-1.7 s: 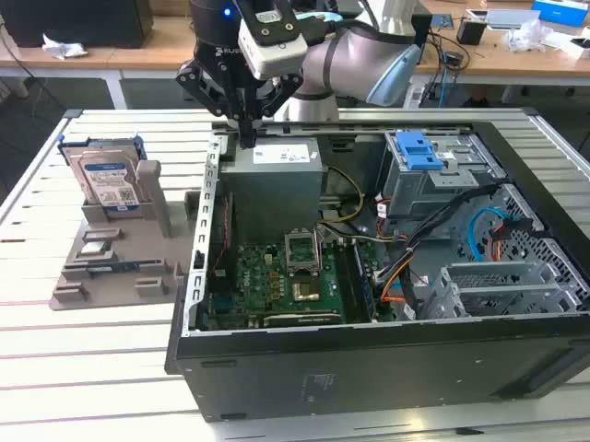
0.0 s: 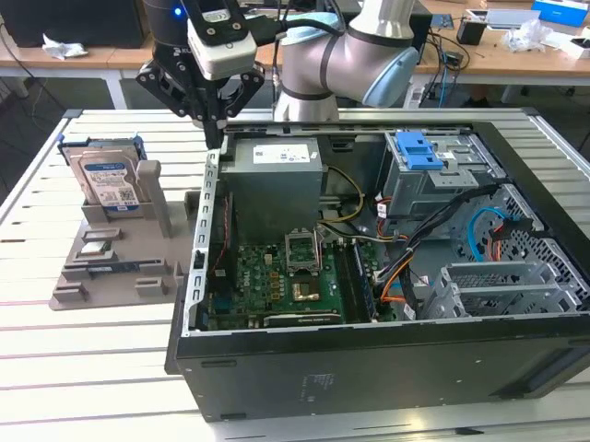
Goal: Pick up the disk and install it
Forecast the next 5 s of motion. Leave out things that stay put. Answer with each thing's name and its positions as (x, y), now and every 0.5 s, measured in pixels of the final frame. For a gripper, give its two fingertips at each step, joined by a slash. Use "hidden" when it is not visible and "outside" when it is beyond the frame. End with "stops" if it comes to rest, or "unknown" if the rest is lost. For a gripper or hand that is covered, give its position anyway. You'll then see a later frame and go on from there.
black two-finger gripper: (210, 147)/(218, 146) (199, 147)/(206, 146) (188, 147)/(195, 146) (183, 147)/(190, 146) (173, 148)/(181, 146) (165, 148)/(172, 146) (156, 148)/(164, 146) (148, 148)/(156, 146) (140, 148)/(148, 146) (132, 149)/(141, 147) (125, 149)/(134, 147)

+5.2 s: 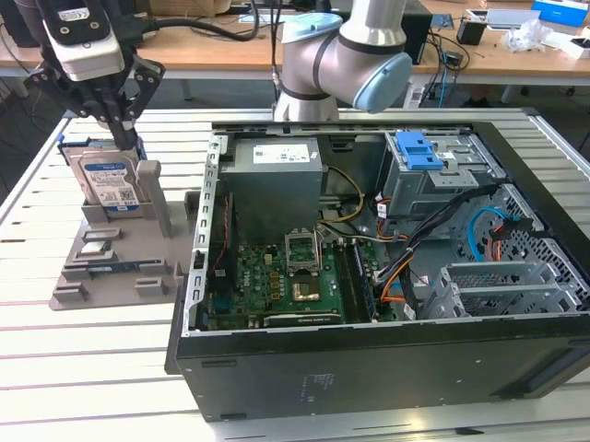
black two-finger gripper: (123, 149)/(131, 147) (114, 149)/(123, 147) (106, 149)/(114, 147) (98, 149)/(106, 147) (89, 149)/(97, 147) (82, 150)/(90, 148) (76, 150)/(84, 148) (68, 150)/(76, 148) (61, 150)/(69, 148) (53, 150)/(62, 148) (47, 150)/(55, 148)

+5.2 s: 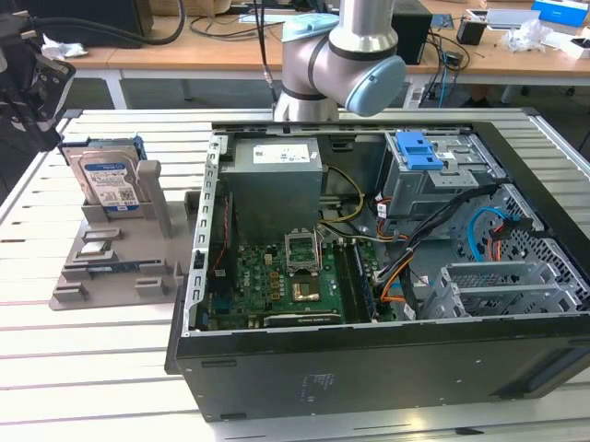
black two-finger gripper: (45, 150)/(53, 148) (37, 150)/(45, 148) (30, 151)/(39, 149) (23, 151)/(31, 149) (18, 150)/(26, 148) (22, 143)/(30, 142) (27, 136)/(35, 134) (31, 131)/(40, 129) stops

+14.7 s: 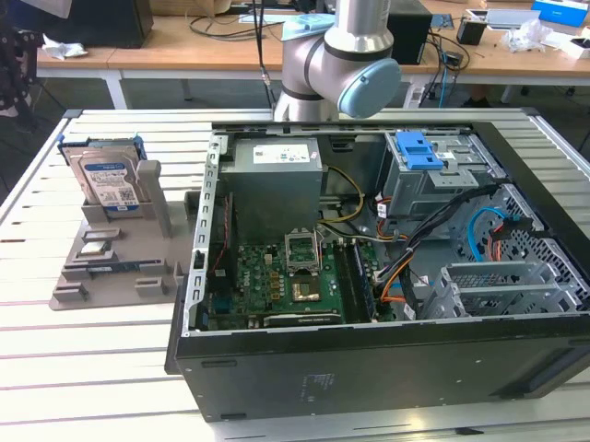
black two-finger gripper: (31, 132)/(37, 127) (31, 132)/(36, 127) (31, 132)/(36, 127) (31, 132)/(36, 127) (31, 132)/(36, 127) (31, 132)/(36, 127) (29, 134)/(37, 125) (24, 139)/(41, 120) stops

